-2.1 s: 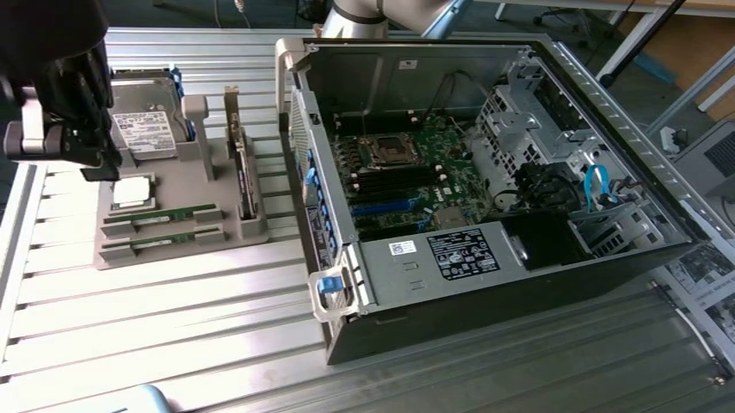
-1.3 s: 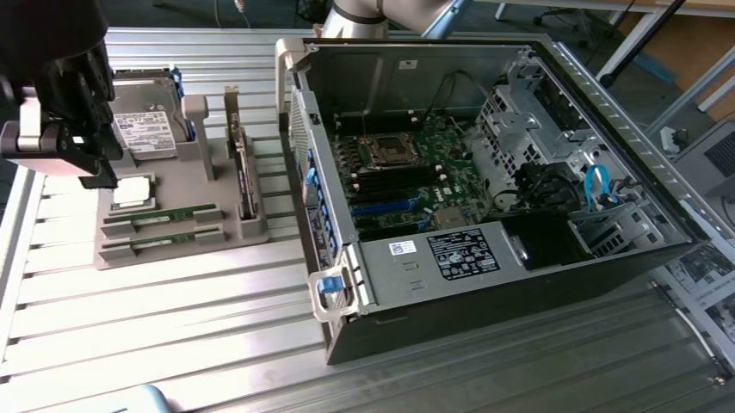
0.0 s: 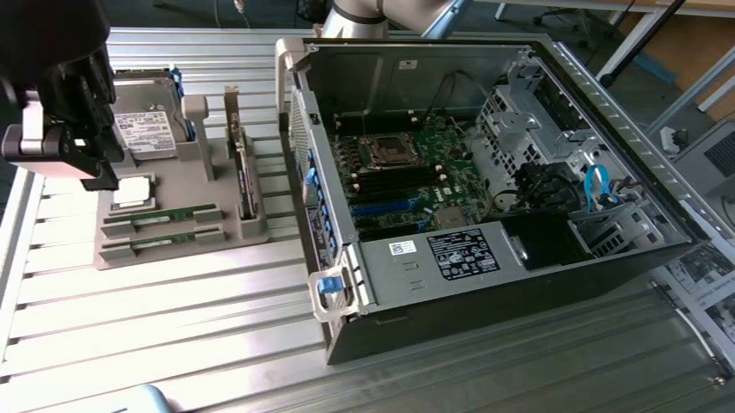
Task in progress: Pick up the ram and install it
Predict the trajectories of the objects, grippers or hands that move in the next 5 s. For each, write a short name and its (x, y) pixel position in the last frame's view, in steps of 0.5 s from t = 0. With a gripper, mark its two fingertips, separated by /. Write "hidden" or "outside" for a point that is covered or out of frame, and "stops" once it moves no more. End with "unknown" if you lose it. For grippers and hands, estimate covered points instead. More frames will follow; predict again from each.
gripper: (112, 158)/(107, 183) (112, 159)/(107, 184) (115, 164)/(110, 188) (116, 166)/(112, 191) (117, 169)/(113, 193) (119, 171)/(115, 195) (120, 172)/(116, 196) (121, 173)/(117, 197) (123, 175)/(119, 198) stops

